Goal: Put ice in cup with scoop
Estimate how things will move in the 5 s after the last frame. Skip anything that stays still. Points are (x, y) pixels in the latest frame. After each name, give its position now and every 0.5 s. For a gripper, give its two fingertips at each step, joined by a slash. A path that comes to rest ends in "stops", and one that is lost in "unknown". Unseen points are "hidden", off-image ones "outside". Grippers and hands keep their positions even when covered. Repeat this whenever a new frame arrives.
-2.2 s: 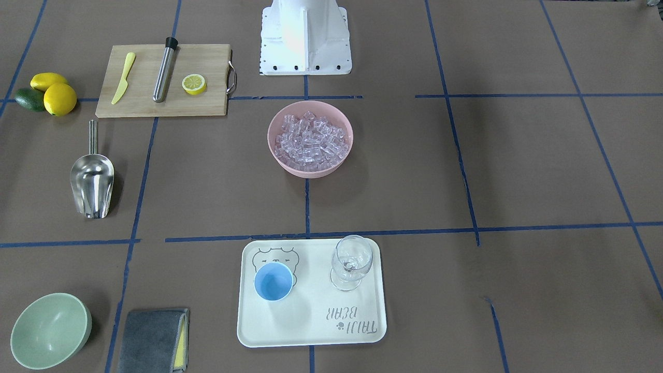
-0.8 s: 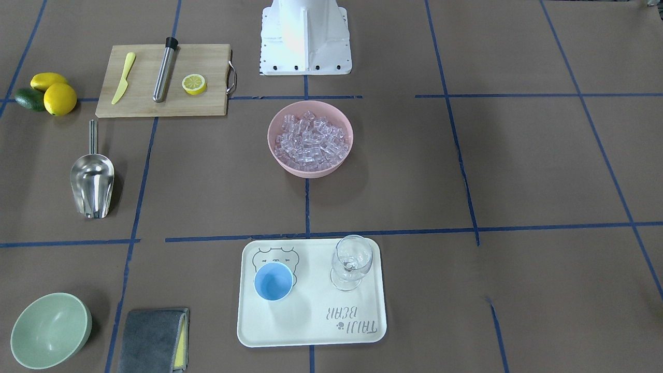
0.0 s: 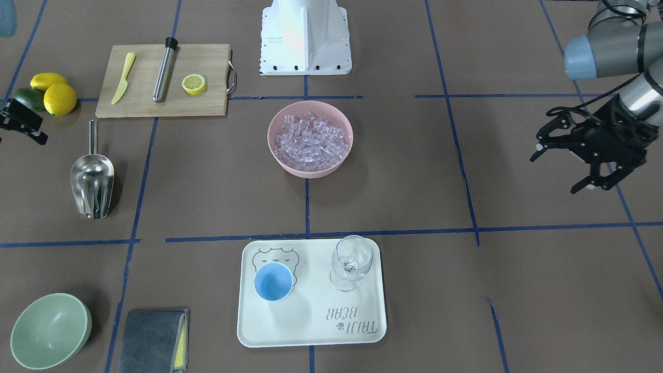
metal scoop: (92, 176) (92, 176) (92, 176) (92, 176) (92, 176) (92, 174) (78, 171) (60, 166) (92, 168) (124, 170) (157, 165)
robot's left gripper: (574, 189)/(536, 161) (536, 184)/(503, 154) (520, 184)/(490, 154) (514, 184)/(484, 154) (514, 185)/(485, 155) (514, 185)/(485, 156) (512, 184)/(483, 154) (509, 185)/(480, 155) (505, 185)/(475, 154) (494, 185)/(465, 154) (465, 182)/(441, 149)
robot's right gripper: (46, 142)/(3, 144) (86, 131)/(47, 134) (105, 131)/(67, 135) (112, 139)/(77, 143) (108, 142)/(87, 144) (102, 141)/(94, 142) (100, 137)/(91, 138) (83, 129)/(74, 132) (86, 142)/(75, 144) (95, 153)/(84, 157) (130, 140)/(121, 145)

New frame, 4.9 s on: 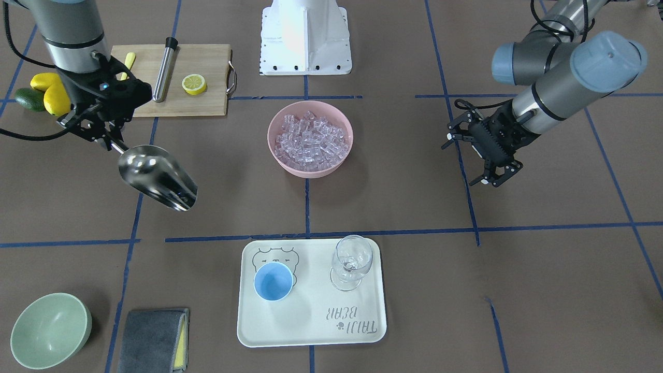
metal scoop: (148, 171) (186, 149) (211, 131) (222, 124) (230, 123) (237, 116) (244, 113) (251, 117) (258, 120) (264, 122) (268, 122)
robot's left gripper: (475, 183)/(449, 151) (435, 179)/(416, 145) (398, 169)/(387, 135) (366, 157)/(361, 126) (359, 158)/(357, 128) (357, 158)/(355, 128) (357, 159)/(355, 129) (355, 159)/(353, 129) stops
robot's right gripper: (115, 145)/(106, 150) (159, 125)/(153, 131) (166, 103)/(160, 110) (175, 105)/(170, 112) (182, 104)/(179, 112) (196, 96)/(193, 104) (201, 92)/(199, 99) (215, 91)/(213, 99) (224, 97)/(223, 105) (231, 95)/(230, 103) (235, 101)/(235, 108)

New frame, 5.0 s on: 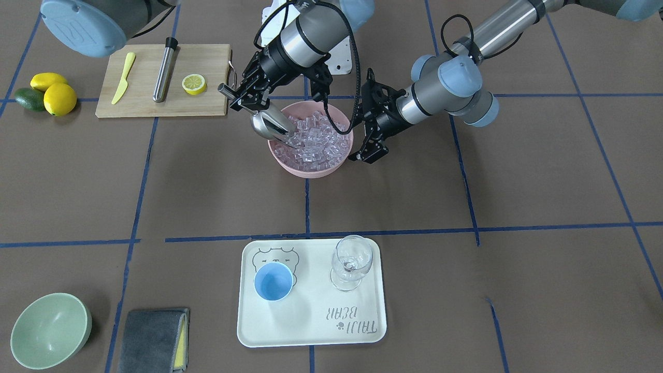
metal scoop: (268, 122) (267, 123) (266, 123) (271, 127) (276, 131) (281, 135) (280, 136) (280, 137) (276, 139) (270, 137) (264, 136)
robot's right gripper: (234, 101)/(234, 108) (223, 104)/(223, 111) (226, 109)/(226, 116) (233, 119)/(233, 126) (239, 127)/(239, 134) (244, 131)/(244, 137) (243, 133)/(242, 139) (241, 134)/(240, 141) (240, 139)/(239, 146) (236, 142)/(235, 149) (224, 138)/(222, 147)

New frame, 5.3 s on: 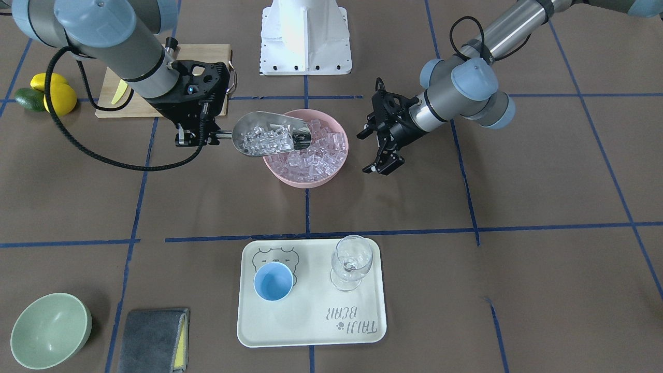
metal scoop: (261, 135) (243, 151) (226, 168) (217, 189) (218, 214) (223, 226) (231, 227) (238, 227) (240, 229) stops
robot's left gripper: (369, 173)/(363, 142) (425, 197)/(410, 164) (512, 222)/(480, 190) (628, 220)/(577, 194) outside/(631, 181) stops
robot's right gripper: (217, 133)/(215, 142) (201, 137)/(197, 146) (183, 147)/(176, 155) (184, 155)/(175, 163) (188, 172)/(179, 178) (207, 184)/(198, 189) (213, 178)/(203, 183) (220, 174)/(210, 178) (220, 175)/(210, 179) (225, 174)/(215, 178) (231, 171)/(220, 174)

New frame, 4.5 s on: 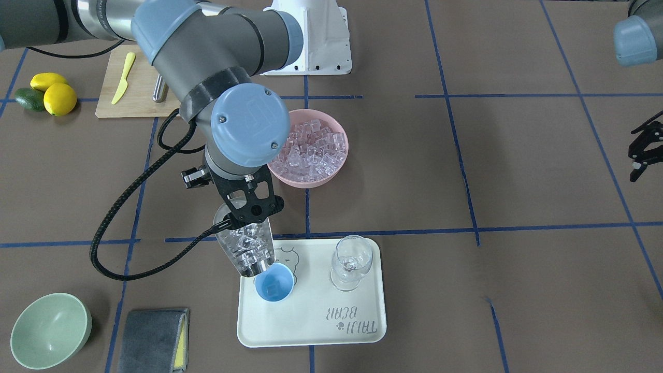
metal scoop: (242, 230) (243, 226) (244, 222) (240, 215) (230, 205) (164, 186) (87, 165) (63, 162) (52, 161) (61, 165) (71, 168)
robot's right gripper: (225, 175)/(215, 178) (230, 171)/(220, 174) (229, 168)/(219, 171) (229, 162)/(219, 165) (207, 149)/(196, 152) (141, 135)/(130, 138) (79, 117)/(66, 118) (72, 106)/(60, 106) (65, 122)/(55, 122) (85, 134)/(76, 133) (95, 135)/(87, 135)

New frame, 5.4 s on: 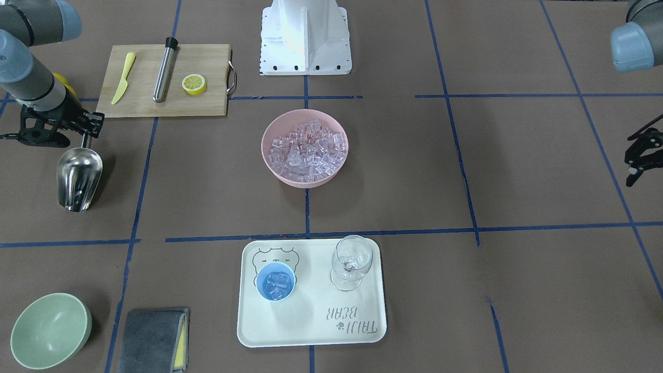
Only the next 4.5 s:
robot's left gripper: outside/(631, 184) outside/(631, 185) outside/(634, 183) outside/(644, 161) outside outside outside outside outside outside
robot's right gripper: (97, 136)/(88, 135) (108, 136)/(75, 135) (79, 144)/(38, 145) (6, 139)/outside outside outside outside outside stops

